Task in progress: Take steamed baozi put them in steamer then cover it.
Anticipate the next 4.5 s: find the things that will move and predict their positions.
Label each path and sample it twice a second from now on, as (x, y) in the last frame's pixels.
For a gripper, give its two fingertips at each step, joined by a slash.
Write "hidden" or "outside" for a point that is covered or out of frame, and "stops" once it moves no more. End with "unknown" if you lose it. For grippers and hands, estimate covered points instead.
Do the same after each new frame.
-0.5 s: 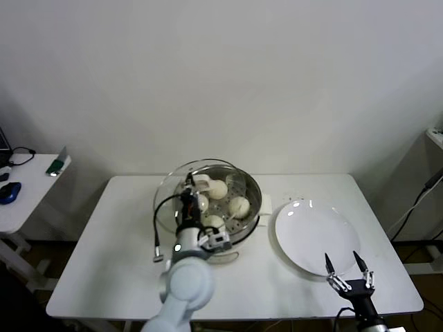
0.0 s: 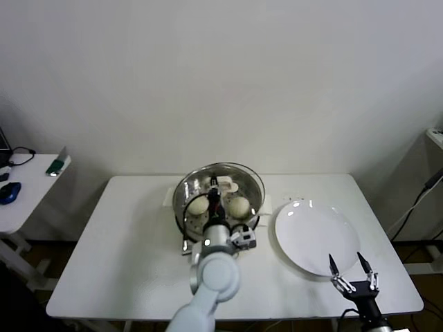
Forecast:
robot's left gripper: (213, 173)/(213, 175) (217, 176)/(217, 178) (216, 176)/(216, 177) (215, 176)/(215, 178) (216, 178)/(216, 180) (218, 175)/(222, 188) (193, 173)/(208, 193) (134, 193)/(163, 205) (122, 234)/(152, 238) (119, 248)/(149, 249)
robot's right gripper: (358, 253)/(329, 254) (361, 254)/(332, 255) (363, 257)/(334, 257) (362, 257)/(333, 257) (360, 256)/(332, 257) (357, 256)/(329, 257) (357, 254)/(328, 254) (360, 244)/(331, 243) (356, 247)/(327, 245) (354, 253)/(325, 251)

